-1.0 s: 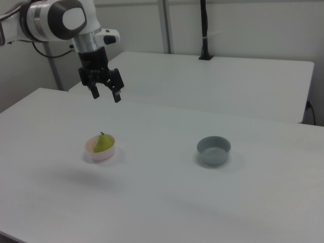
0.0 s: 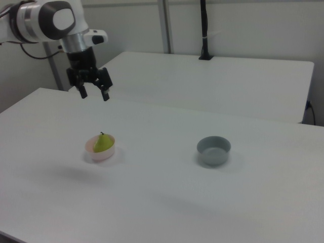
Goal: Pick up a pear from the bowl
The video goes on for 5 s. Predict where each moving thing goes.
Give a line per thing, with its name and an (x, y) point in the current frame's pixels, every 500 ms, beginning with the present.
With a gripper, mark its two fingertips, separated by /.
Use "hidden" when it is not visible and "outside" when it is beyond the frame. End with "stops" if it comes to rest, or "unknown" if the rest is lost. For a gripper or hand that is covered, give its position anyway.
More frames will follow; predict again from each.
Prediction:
green pear: (103, 144) (103, 144) (103, 144) (103, 144) (103, 144) (103, 144) (103, 144) (102, 144) (101, 140) (98, 131) (105, 126)
gripper: (108, 100)/(88, 98) (96, 109)/(75, 108) (105, 126)/(84, 127) (110, 134)/(88, 135) (110, 141)/(90, 142) (111, 143)/(91, 144) (112, 145)/(93, 147) (111, 145)/(94, 147) (110, 144)/(93, 145) (108, 134)/(91, 136) (105, 123)/(87, 124)

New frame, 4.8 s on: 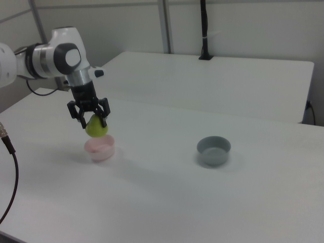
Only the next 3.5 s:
green pear: (96, 127) (116, 125) (135, 123) (143, 133) (148, 146) (149, 150) stops
gripper: (104, 127)/(87, 129) (111, 120)/(93, 121) (142, 123)/(124, 122) (156, 135)/(138, 134) (158, 150)/(141, 149) (159, 150)/(139, 149) (159, 148)/(139, 147) (149, 123)/(128, 123)

